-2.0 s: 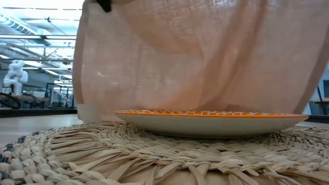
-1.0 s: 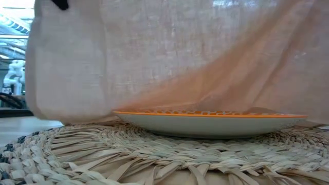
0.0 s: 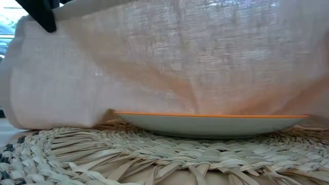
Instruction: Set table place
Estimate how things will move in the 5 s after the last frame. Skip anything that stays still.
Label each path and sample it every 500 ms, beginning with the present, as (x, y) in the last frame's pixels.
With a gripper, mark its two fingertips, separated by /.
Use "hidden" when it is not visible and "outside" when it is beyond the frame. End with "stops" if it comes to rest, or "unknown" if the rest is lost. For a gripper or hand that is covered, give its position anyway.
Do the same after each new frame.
pink cloth napkin: (177, 61) (190, 70) (203, 92) (198, 100) (197, 102) (196, 104) (198, 108) (198, 113) stops
robot's left gripper: (53, 30)/(53, 30) (97, 30)/(97, 30) (114, 61)/(114, 61) (118, 75)/(118, 75) (120, 77)/(120, 77) (116, 87)/(116, 87) (121, 91)/(121, 91) (120, 90)/(119, 92) (108, 96)/(104, 95) (112, 94)/(107, 92) (136, 80)/(133, 77)
robot's right gripper: outside (268, 25)/(268, 25) (238, 59)/(238, 59) (227, 73)/(227, 73) (221, 77)/(221, 77) (221, 83)/(221, 83) (224, 89)/(223, 89) (228, 88)/(226, 90) (258, 105)/(254, 106) (279, 84)/(271, 89) (317, 90)/(303, 95)

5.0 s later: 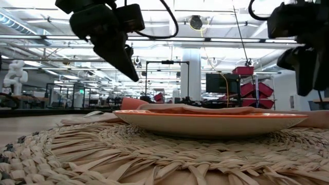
pink cloth napkin: (198, 114) (198, 114) (198, 114) (198, 113) (197, 111) (195, 108) (194, 106) (194, 107) (191, 107) stops
robot's left gripper: (136, 80)/(133, 77) (138, 78)/(135, 75) (142, 75)/(139, 71) (147, 71)/(145, 66) (165, 47)/(163, 39) (195, 57)/(195, 50) (228, 52)/(234, 44) (225, 49)/(235, 43) (224, 56)/(234, 51) (221, 65)/(233, 63) (218, 64)/(227, 64)
robot's right gripper: (317, 90)/(303, 95) (323, 111)/(309, 111) (326, 124)/(313, 122) (317, 122)/(316, 122) (288, 102)/(288, 102) (254, 71)/(254, 71) (242, 58)/(242, 58) (240, 63)/(240, 63) (230, 63)/(230, 63) (222, 53)/(222, 53) (231, 55)/(231, 55)

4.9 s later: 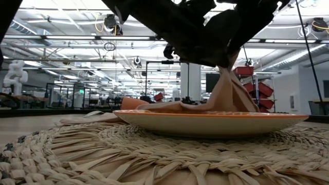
pink cloth napkin: (190, 106) (193, 104) (185, 102) (175, 92) (174, 89) (173, 88) (169, 88) (166, 83) (152, 61) (186, 41) (181, 39)
robot's left gripper: (218, 63)/(228, 62) (223, 66)/(224, 66) (213, 59)/(213, 59) (188, 37)/(188, 37) (186, 35)/(186, 35) (186, 34)/(186, 34) (186, 31)/(186, 31) (177, 30)/(177, 30) outside outside outside
robot's right gripper: (228, 54)/(228, 54) (239, 54)/(239, 54) (242, 56)/(238, 58) (246, 84)/(243, 82) (232, 90)/(232, 86) (219, 90)/(220, 88) (208, 100)/(209, 97) (203, 85)/(203, 85) (201, 6)/(201, 6) outside outside

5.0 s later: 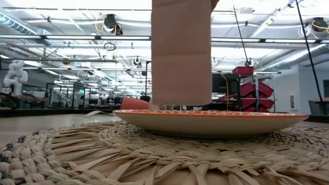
pink cloth napkin: (181, 39) (219, 42) (279, 44) (257, 46) (234, 44) (210, 42) (200, 38) (193, 37) (191, 33) (191, 26) (194, 20)

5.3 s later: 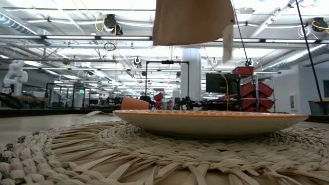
pink cloth napkin: (194, 16) (191, 14) (194, 15) (190, 13) (182, 9) (183, 11) (187, 13) (191, 22) (181, 36) (163, 42) (144, 45)

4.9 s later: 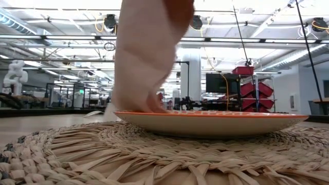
pink cloth napkin: (148, 46) (151, 49) (157, 50) (162, 50) (170, 55) (176, 59) (186, 53) (180, 57) (174, 61) (171, 63) (170, 63)

